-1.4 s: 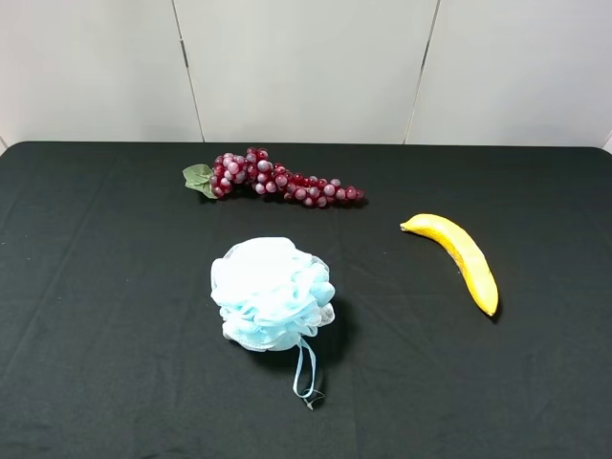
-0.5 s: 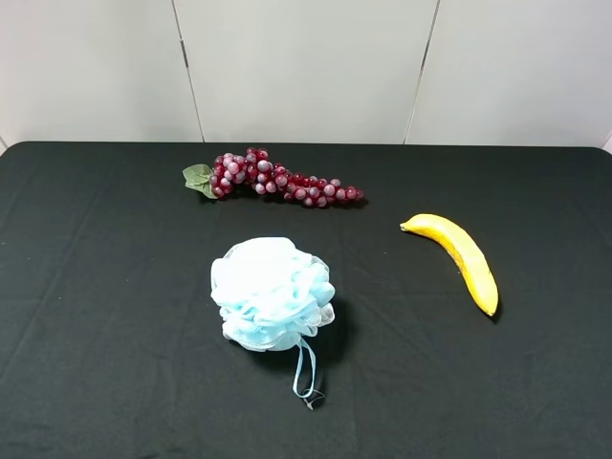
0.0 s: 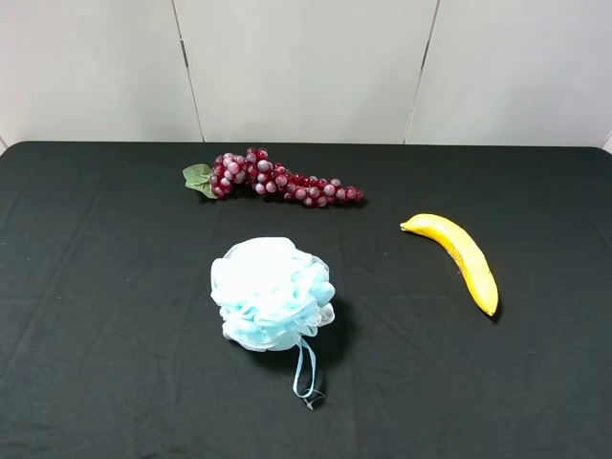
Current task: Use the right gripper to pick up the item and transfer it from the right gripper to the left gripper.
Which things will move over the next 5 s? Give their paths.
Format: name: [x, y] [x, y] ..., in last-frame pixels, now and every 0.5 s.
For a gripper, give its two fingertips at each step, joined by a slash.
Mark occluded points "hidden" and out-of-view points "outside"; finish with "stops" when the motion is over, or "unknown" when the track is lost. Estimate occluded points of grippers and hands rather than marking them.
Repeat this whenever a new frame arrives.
yellow banana: [461, 254] [461, 254] [461, 254] [461, 254] [461, 254] [461, 254] [459, 254] [458, 250] [450, 211] [399, 177] [345, 195]
right gripper: outside outside outside [468, 280]/[535, 259] [461, 298]/[523, 277] [461, 308]/[516, 287] [469, 308]/[508, 290] [479, 302]/[501, 287] [477, 260]/[501, 245] [439, 229]/[460, 211] [399, 243]/[416, 219]

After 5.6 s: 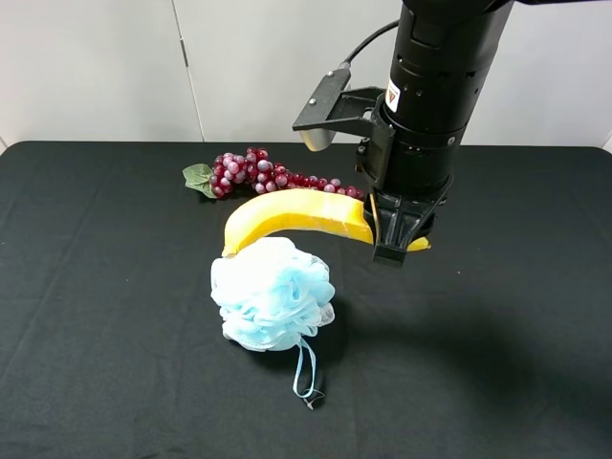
left gripper: outside outside outside [42, 254]/[21, 194] [167, 254]/[125, 182] [248, 254]/[201, 182] [290, 249]/[249, 193] [292, 258]/[254, 196] [274, 243]/[256, 212] stops
right gripper: [389, 262]/[400, 232] [393, 264]/[402, 233] [394, 265]/[402, 233] [393, 266]/[401, 234] [392, 266]/[401, 234] [391, 266]/[399, 235] [386, 268]/[396, 236] [386, 268]/[396, 236] [387, 270]/[396, 238] [372, 291]/[404, 243] [365, 275]/[407, 237]

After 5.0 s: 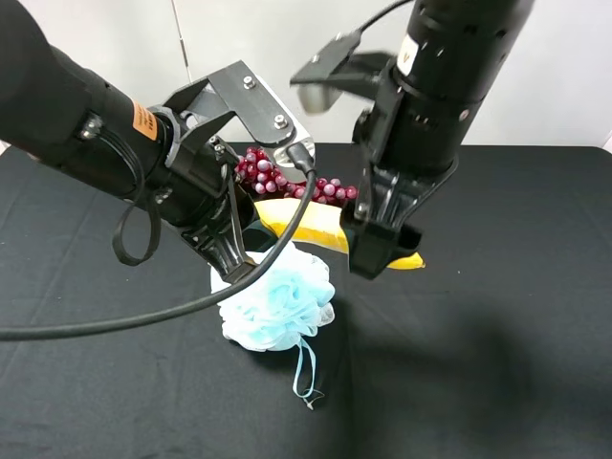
yellow banana: [318, 225] [318, 225] [318, 225] [318, 225] [318, 225] [318, 225] [318, 225] [319, 222] [325, 208] [257, 140] [150, 125]
left gripper: [274, 244]/[256, 214] [274, 244]/[256, 214] [274, 244]/[256, 214] [274, 244]/[256, 214] [274, 244]/[256, 214] [274, 244]/[256, 214] [274, 244]/[256, 214] [274, 241]/[257, 210] [277, 225]/[261, 190] [214, 157]/[211, 124] [118, 142]/[126, 110]
right gripper: [365, 275]/[407, 237] [379, 247]/[422, 217] [449, 254]/[514, 239] outside outside outside outside outside outside outside outside

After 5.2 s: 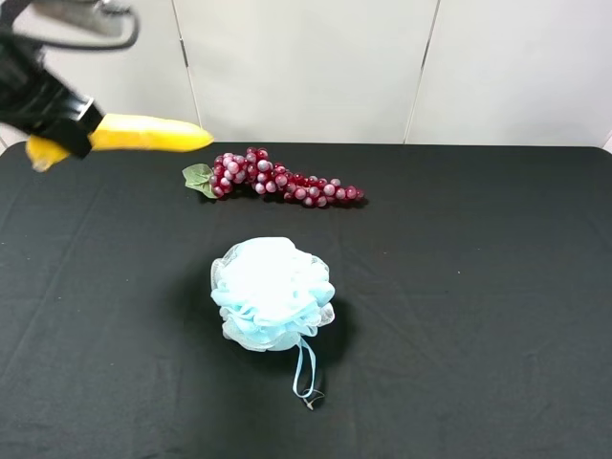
yellow banana: [115, 135] [87, 199] [84, 217] [88, 216] [98, 208] [114, 212] [117, 222] [117, 232] stops
left gripper: [87, 150]/[98, 119] [62, 219]/[77, 193] [63, 242]/[77, 218] [70, 243]/[83, 222] [80, 236]/[92, 217] [99, 240]/[107, 221] [103, 244]/[106, 218] [105, 249]/[107, 216] [103, 251]/[106, 217] [94, 250]/[96, 215] [55, 245]/[54, 208]

